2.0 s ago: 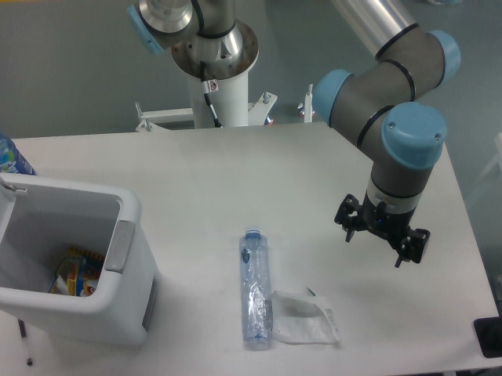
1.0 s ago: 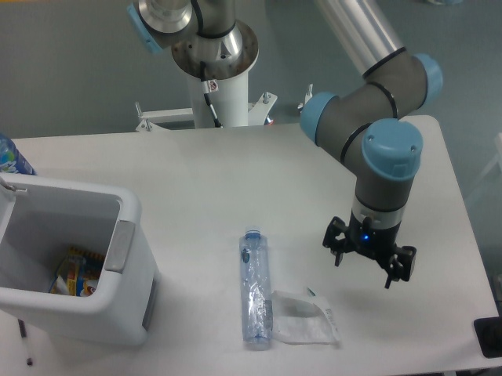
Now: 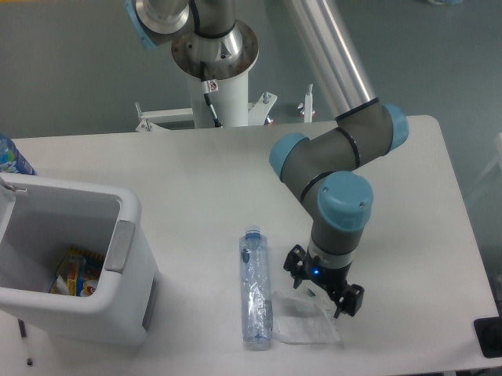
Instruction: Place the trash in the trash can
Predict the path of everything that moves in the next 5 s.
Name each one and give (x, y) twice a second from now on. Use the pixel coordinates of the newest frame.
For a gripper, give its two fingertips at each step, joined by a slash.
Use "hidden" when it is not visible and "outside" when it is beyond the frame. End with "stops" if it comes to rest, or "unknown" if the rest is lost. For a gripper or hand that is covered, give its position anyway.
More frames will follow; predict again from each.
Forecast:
clear plastic bag: (304, 318) (304, 318) (314, 312) (323, 310) (330, 312) (294, 306) (226, 294) (174, 286) (140, 281) (107, 276) (92, 273)
gripper: (337, 313)/(299, 286) (313, 312)/(289, 290) (296, 296)/(295, 295) (300, 296)/(300, 296) (308, 299)/(308, 299) (275, 295)/(275, 295) (194, 282)/(194, 282) (92, 263)/(92, 263) (29, 260)/outside (47, 260)/outside (205, 288)/(144, 260)

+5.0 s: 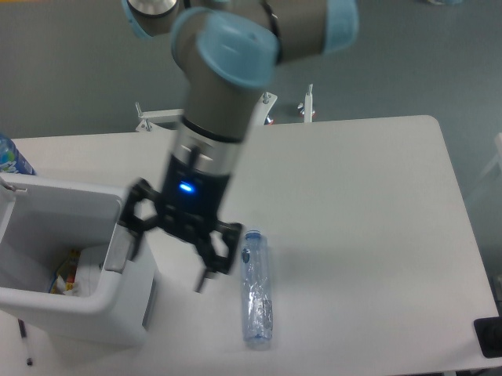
clear plastic bottle: (256, 289) (256, 289) (256, 289) (256, 289) (256, 289) (256, 289) (256, 289) (258, 287) (258, 287) (255, 287) (246, 285)
gripper: (205, 288)/(144, 260) (275, 322)/(220, 303) (291, 329)/(239, 318) (290, 328)/(239, 318) (294, 328)/(246, 322) (286, 329)/(240, 327) (281, 329)/(236, 326) (281, 327)/(239, 324) (277, 327)/(241, 325) (260, 328)/(249, 327) (253, 332)/(242, 332)

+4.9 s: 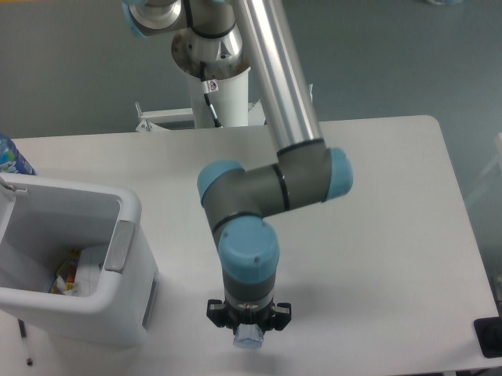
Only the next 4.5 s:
clear plastic bag: (92, 273) (92, 273) (92, 273) (92, 273) (92, 273) (92, 273) (92, 273) (92, 278) (92, 283) (92, 284)
clear plastic bottle: (249, 286) (234, 284) (179, 269) (95, 260) (46, 257) (39, 261) (32, 264) (65, 254) (103, 255) (106, 255)
gripper: (255, 331)/(244, 331) (240, 330)/(226, 328) (179, 309)/(157, 302) (69, 284)/(44, 271) outside outside outside (22, 317)/outside (46, 317)/outside (242, 324)/(170, 296)

